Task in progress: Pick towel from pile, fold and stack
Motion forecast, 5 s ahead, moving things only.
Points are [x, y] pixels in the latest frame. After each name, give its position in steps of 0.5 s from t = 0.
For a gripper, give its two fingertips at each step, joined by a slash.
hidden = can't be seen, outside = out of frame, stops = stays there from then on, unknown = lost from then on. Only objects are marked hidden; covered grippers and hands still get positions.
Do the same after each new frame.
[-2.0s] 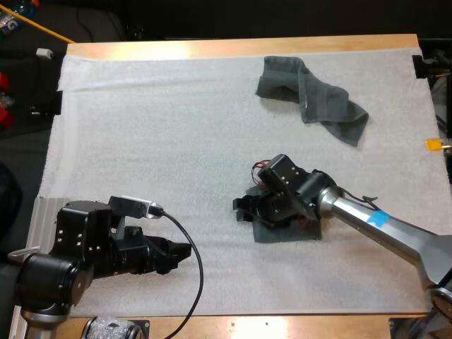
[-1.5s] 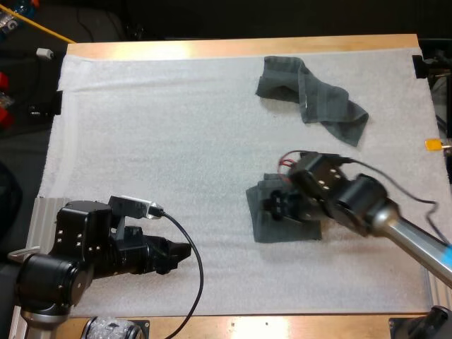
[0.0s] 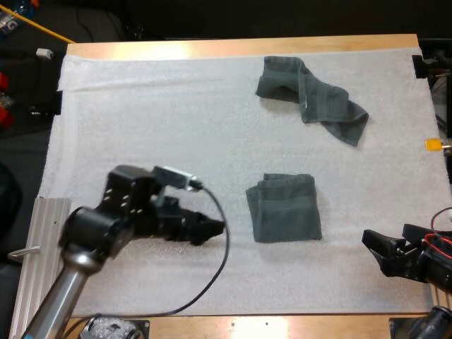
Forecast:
folded dark grey towel: [285, 208] [285, 208] [285, 208] [285, 208] [289, 208] [292, 208] [276, 205] [236, 197] [172, 194] [131, 197] [117, 201]
robot's left gripper: [199, 216]/[225, 219] [229, 205]/[255, 205] [246, 206]/[269, 201] [251, 212]/[274, 205] [280, 217]/[302, 208] [295, 212]/[297, 211] [272, 207]/[272, 207] [229, 193]/[229, 193] [152, 189]/[152, 189] [97, 194]/[98, 194] [82, 197]/[109, 186]

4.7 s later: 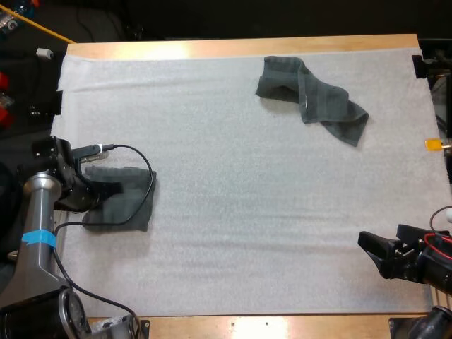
robot's left gripper: [94, 195]/[100, 193] [86, 190]/[112, 180] [101, 168]/[127, 162] [122, 185]/[146, 179] [130, 188]/[154, 184] [117, 191]/[143, 188] [121, 212]/[146, 209] [113, 183]/[140, 179] [103, 175]/[132, 171] [92, 190]/[123, 186] [94, 198]/[125, 194]
robot's right gripper: [357, 239]/[395, 220] [357, 239]/[395, 220] [357, 239]/[395, 220] [357, 238]/[395, 220] [357, 238]/[395, 220] [357, 238]/[395, 220] [357, 238]/[395, 220] [357, 238]/[395, 220] [349, 215]/[391, 194] [346, 170]/[389, 153] [410, 162]/outside

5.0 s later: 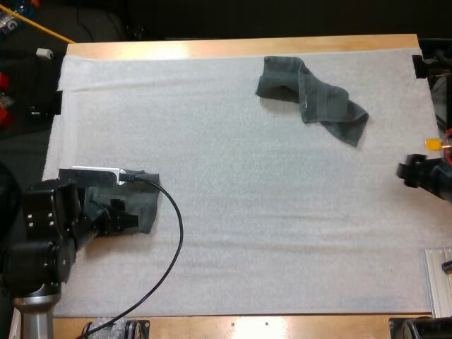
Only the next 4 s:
robot's left gripper: [94, 198]/[125, 194] [105, 202]/[136, 201] [85, 243]/[120, 246] [77, 302]/[113, 307] [87, 300]/[122, 307] [96, 260]/[129, 267] [110, 253]/[141, 259] [110, 253]/[141, 259] [103, 253]/[134, 255]
robot's right gripper: [410, 162]/outside [432, 181]/outside [447, 228]/outside [448, 269]/outside [450, 269]/outside [443, 235]/outside [424, 239]/outside stops

